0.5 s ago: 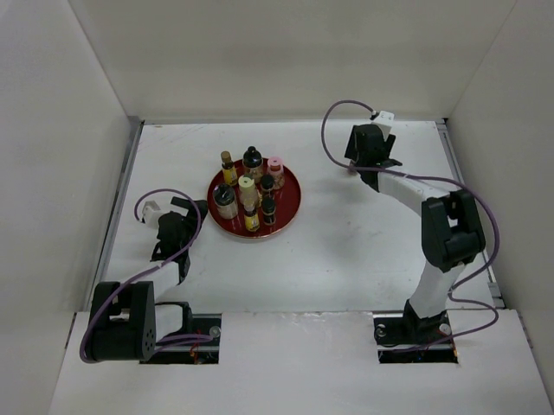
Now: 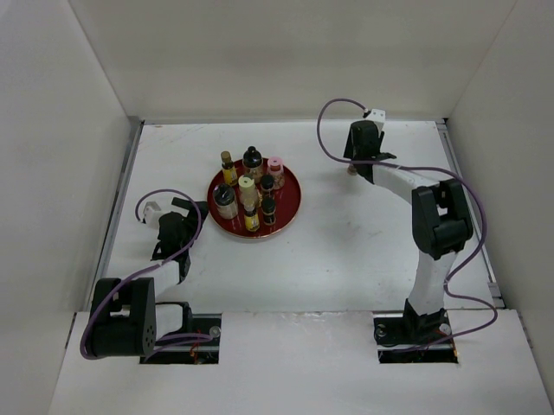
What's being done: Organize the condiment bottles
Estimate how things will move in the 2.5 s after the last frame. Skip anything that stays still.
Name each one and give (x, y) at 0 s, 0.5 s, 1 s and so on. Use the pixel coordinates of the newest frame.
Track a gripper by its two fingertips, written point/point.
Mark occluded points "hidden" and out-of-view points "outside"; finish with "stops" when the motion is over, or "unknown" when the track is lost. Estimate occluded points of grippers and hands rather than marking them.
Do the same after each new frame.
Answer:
small dark-capped spice bottle: (352, 165) (339, 162) (310, 173) (289, 188) stops
robot's right gripper: (353, 148)/(368, 151) (355, 150)/(367, 152) (296, 161)/(309, 160) (286, 178)/(298, 177) (276, 183)/(297, 180) (293, 178)/(323, 176)

